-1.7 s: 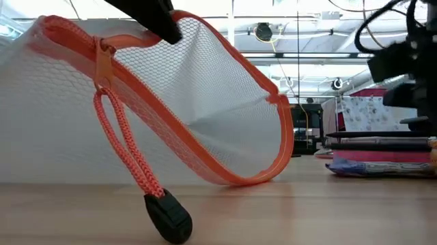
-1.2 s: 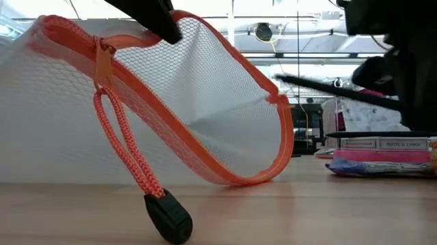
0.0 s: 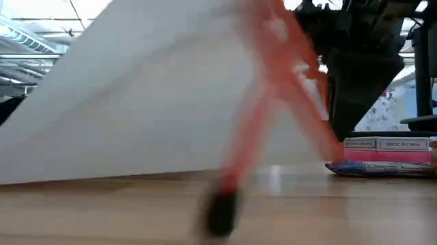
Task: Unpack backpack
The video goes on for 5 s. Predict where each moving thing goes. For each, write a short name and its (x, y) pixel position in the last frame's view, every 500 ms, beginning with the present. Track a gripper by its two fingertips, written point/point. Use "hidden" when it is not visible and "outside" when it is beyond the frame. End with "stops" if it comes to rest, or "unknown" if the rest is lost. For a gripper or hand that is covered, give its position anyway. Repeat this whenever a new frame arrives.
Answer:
white mesh pouch with orange zipper: (178, 92) (183, 84) (187, 78) (181, 76) (188, 76) (201, 84) (208, 91) (203, 103) (200, 105) stops
right gripper: (339, 141)/(333, 135) (346, 100)/(337, 93) (351, 68)/(340, 62) (347, 77)/(338, 70) (341, 92)/(335, 85) (364, 64)/(352, 58) (396, 50)/(385, 47) (396, 66)/(387, 64) (410, 85)/(401, 83) (415, 97)/(407, 95) (420, 116)/(411, 112)

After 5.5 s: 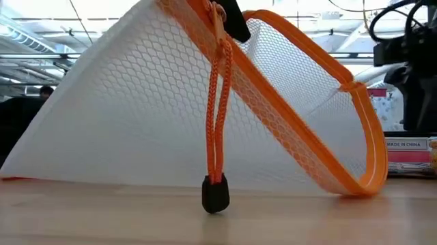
white mesh pouch with orange zipper: (199, 105) (199, 105) (199, 105) (203, 105) (210, 105) (218, 105) (218, 105) (222, 106) (221, 106) (219, 106) (213, 107)
left gripper: (245, 42)/(237, 35) (245, 42)/(237, 35) (245, 42)/(237, 35) (246, 42)/(238, 36) (250, 42)/(242, 36) (279, 41)/(270, 35) (280, 41)/(272, 35) (251, 41)/(242, 35) stops
right gripper: (421, 134)/(406, 130) (417, 137)/(403, 135) (407, 137)/(397, 135) outside outside (345, 125)/(337, 118) (345, 125)/(328, 116) (335, 44)/(319, 25) (363, 65)/(372, 48) (367, 114)/(361, 105) (367, 128)/(356, 120)

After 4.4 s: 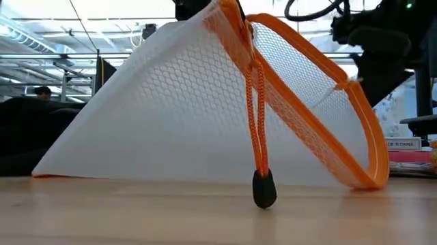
white mesh pouch with orange zipper: (221, 106) (214, 107) (208, 107) (208, 107) (207, 107) (204, 107) (203, 107) (204, 106) (202, 106) (196, 107) (196, 108)
small white card box: (378, 144) (378, 144) (378, 144) (379, 144) (380, 144) (374, 144) (376, 143) (369, 124) (358, 97) (320, 46) (324, 34)
left gripper: (251, 41)/(242, 35) (251, 41)/(242, 35) (250, 41)/(242, 35) (250, 41)/(242, 35) (249, 40)/(241, 34) (249, 39)/(241, 33) (249, 39)/(241, 33) (249, 39)/(240, 33) (245, 43)/(237, 36) (242, 46)/(234, 40) (243, 46)/(235, 40)
right gripper: (367, 111)/(362, 102) (367, 125)/(357, 117) (366, 134)/(352, 127) (372, 137)/(350, 132) (379, 138)/(351, 135) (382, 142)/(354, 138) (383, 142)/(360, 139) (376, 122)/(352, 118) (358, 99)/(356, 89) (305, 26)/(339, 35) (299, 2)/(337, 10)

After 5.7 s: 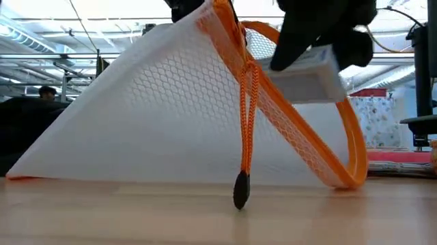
white mesh pouch with orange zipper: (197, 108) (191, 102) (188, 104) (173, 111) (167, 109) stops
blue wrapped snack bar: (384, 168) (384, 168) (384, 168) (384, 168) (384, 168) (385, 168) (387, 167) (389, 166) (386, 128) (364, 59) (300, 76)
left gripper: (244, 46)/(236, 40) (262, 37)/(254, 31) (254, 40)/(246, 34) (228, 48)/(219, 42) (215, 46)/(207, 40) (215, 46)/(207, 40) (216, 47)/(208, 41) (218, 48)/(209, 41) (218, 48)/(210, 42) stops
right gripper: (274, 69)/(318, 67) (266, 93)/(293, 94) (275, 69)/(296, 65) (334, 85)/(327, 43) (372, 134)/(348, 125) (363, 158)/(345, 150) (363, 165)/(348, 157) (364, 172)/(350, 164) (362, 131)/(351, 130) (324, 40)/(327, 65) (262, 49)/(283, 67)

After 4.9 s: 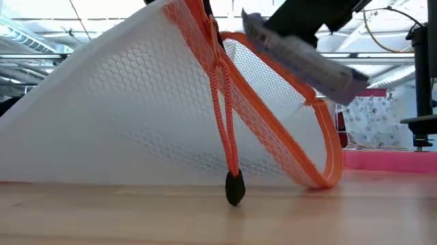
blue wrapped snack bar: (304, 59) (286, 125) (268, 123) (261, 131) hidden hidden hidden hidden hidden hidden hidden
left gripper: (221, 46)/(213, 40) (222, 46)/(214, 40) (227, 42)/(219, 35) (228, 42)/(220, 35) (228, 41)/(219, 35) (240, 34)/(232, 28) stops
right gripper: (265, 33)/(287, 53) (252, 97)/(270, 106) (253, 86)/(267, 95) (282, 71)/(277, 51) (315, 126)/(299, 117) (309, 111)/(293, 103) outside outside outside outside (425, 156)/(389, 128)

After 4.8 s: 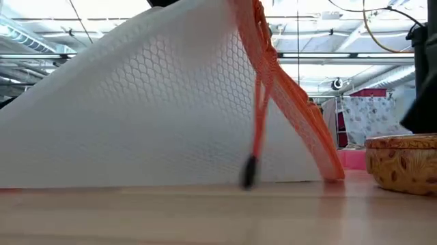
white mesh pouch with orange zipper: (168, 102) (168, 102) (168, 102) (167, 102) (166, 103) (165, 102) (163, 102) (162, 102) stops
left gripper: (240, 33)/(231, 27) (240, 33)/(231, 27) (240, 33)/(231, 27) (238, 32)/(230, 26) (236, 32)/(228, 26) (235, 32)/(226, 25) (234, 31)/(226, 24) (230, 29)/(222, 23) (224, 27)/(216, 21) stops
right gripper: (436, 153)/(401, 124) (407, 160)/(371, 135) (428, 184)/(395, 146) (370, 156)/(354, 129) (313, 129)/(314, 112) (283, 100)/(295, 87) (296, 70)/(308, 50) (304, 52)/(315, 27) outside outside outside

